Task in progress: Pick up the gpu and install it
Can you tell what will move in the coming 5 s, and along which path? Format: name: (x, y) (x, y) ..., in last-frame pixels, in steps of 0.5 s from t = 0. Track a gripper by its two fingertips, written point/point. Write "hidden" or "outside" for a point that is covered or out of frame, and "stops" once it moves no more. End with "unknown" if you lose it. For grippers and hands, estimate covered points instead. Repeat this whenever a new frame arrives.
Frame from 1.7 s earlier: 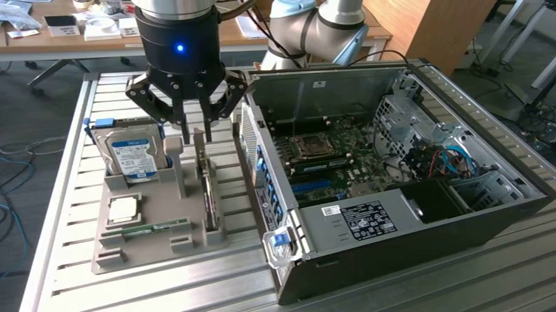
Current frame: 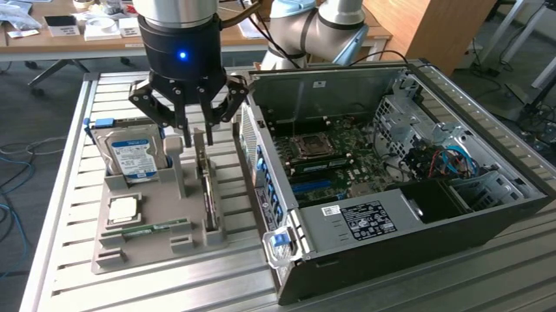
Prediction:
gripper: (209, 141)/(190, 143) (209, 142)/(191, 144) (210, 144)/(191, 146) (210, 145)/(191, 147) (210, 146)/(191, 148) (210, 147)/(192, 149) (210, 147)/(192, 149) (210, 148)/(192, 150) (210, 150)/(192, 152) stops

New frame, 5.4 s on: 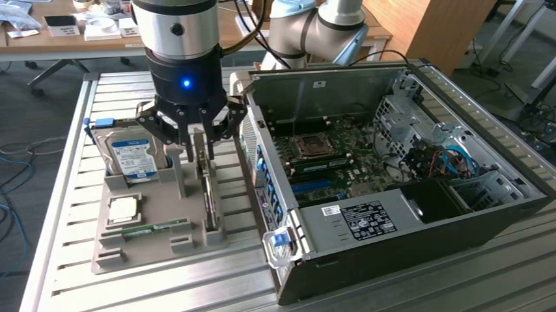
gripper: (211, 154)/(193, 156) (211, 157)/(193, 159) (211, 159)/(194, 161) (211, 159)/(194, 161) (211, 159)/(194, 161) (212, 159)/(193, 161) (218, 158)/(187, 161) (218, 158)/(187, 161) (218, 159)/(187, 163) stops

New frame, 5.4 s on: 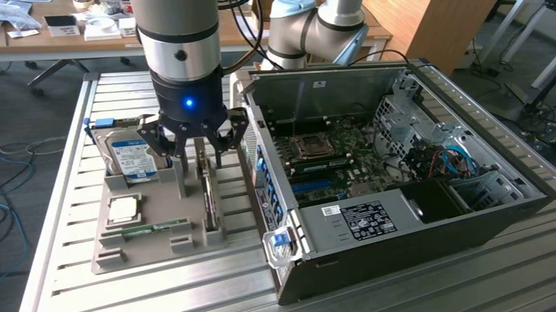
gripper: (218, 164)/(188, 167) (218, 164)/(188, 167) (218, 166)/(189, 169) (219, 168)/(189, 171) (219, 170)/(190, 174) (219, 171)/(190, 174) (219, 171)/(190, 175) (219, 173)/(190, 176) (219, 175)/(191, 179) (219, 177)/(191, 181) (220, 180)/(192, 184)

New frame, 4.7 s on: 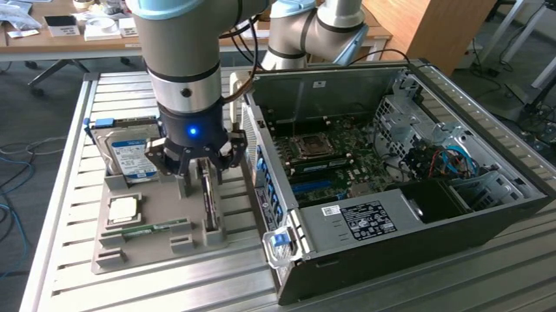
gripper: (220, 178)/(192, 182) (220, 181)/(192, 185) (220, 182)/(192, 186) (220, 182)/(192, 186) (220, 185)/(193, 189) (221, 188)/(194, 192) stops

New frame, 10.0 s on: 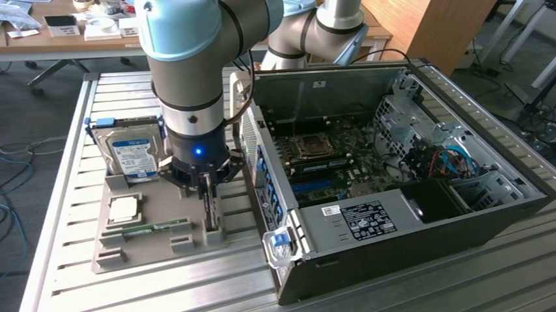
graphics card: (207, 184) (207, 184) (207, 183) (207, 181) (207, 180) (206, 176) (206, 172) (205, 168) (205, 164) (204, 160) (203, 156)
gripper: (214, 192)/(204, 193) (214, 191)/(204, 193) (214, 191)/(204, 193) (214, 191)/(204, 192) (214, 188)/(204, 190) (213, 185)/(203, 187) (213, 181)/(202, 183) (212, 177)/(202, 179) (212, 173)/(201, 175) (211, 169)/(201, 171) (211, 165)/(200, 167)

